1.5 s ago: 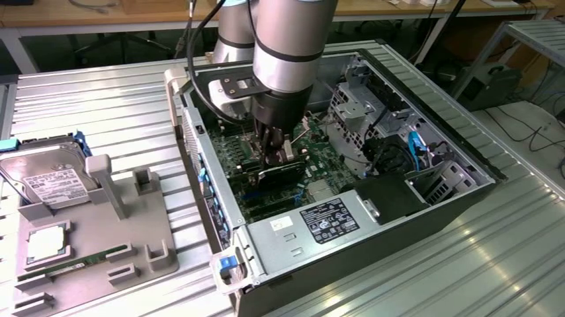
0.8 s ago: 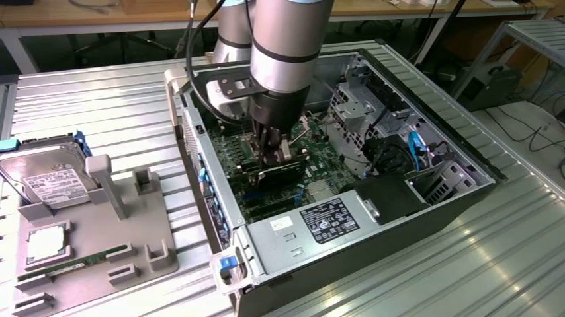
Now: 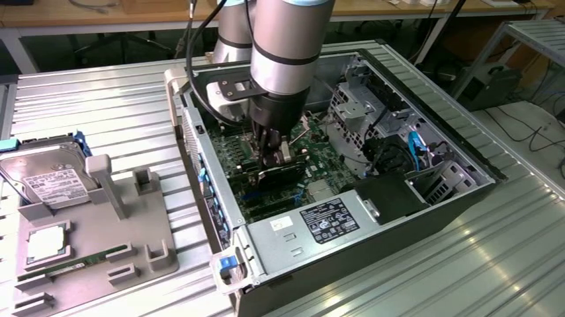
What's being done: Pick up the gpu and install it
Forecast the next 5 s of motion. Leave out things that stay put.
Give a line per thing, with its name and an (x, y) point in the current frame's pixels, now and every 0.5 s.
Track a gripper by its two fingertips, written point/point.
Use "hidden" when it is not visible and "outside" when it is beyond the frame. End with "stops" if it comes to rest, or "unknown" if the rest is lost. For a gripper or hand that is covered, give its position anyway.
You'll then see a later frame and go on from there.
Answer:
gripper: (265, 166)/(265, 166) (265, 166)/(265, 167) (265, 166)/(265, 167) (265, 167)/(265, 168) (264, 168)/(264, 169) (264, 170)/(264, 170) (264, 172)/(264, 172) (264, 170)/(264, 170) (264, 167)/(264, 167) (258, 169)/(258, 169) (254, 170)/(254, 170)

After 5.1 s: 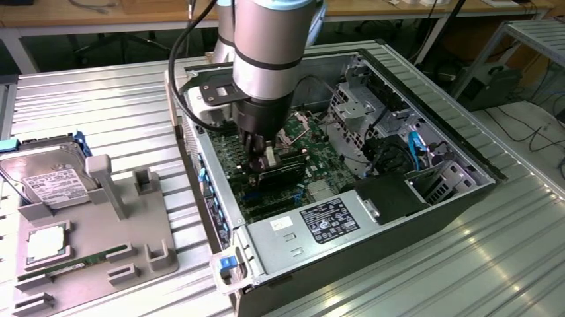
gripper: (253, 170)/(253, 170) (249, 170)/(249, 171) (248, 172)/(248, 172) (247, 173)/(247, 173) (244, 176)/(244, 176) (244, 175)/(244, 175) (244, 167)/(244, 167) (245, 164)/(245, 164) (240, 165)/(240, 165) (231, 167)/(231, 167) (227, 169)/(227, 169)

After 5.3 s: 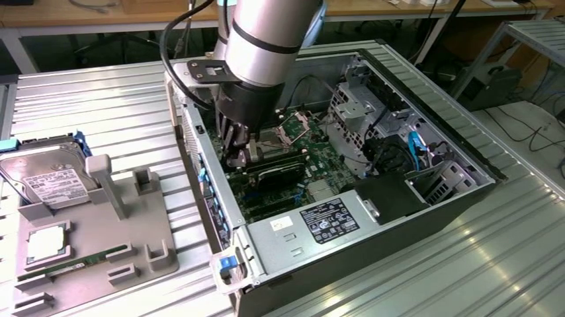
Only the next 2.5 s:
gripper: (225, 170)/(225, 170) (223, 171)/(223, 171) (230, 169)/(230, 170) (238, 167)/(239, 167) (248, 164)/(248, 165) (258, 162)/(259, 162)

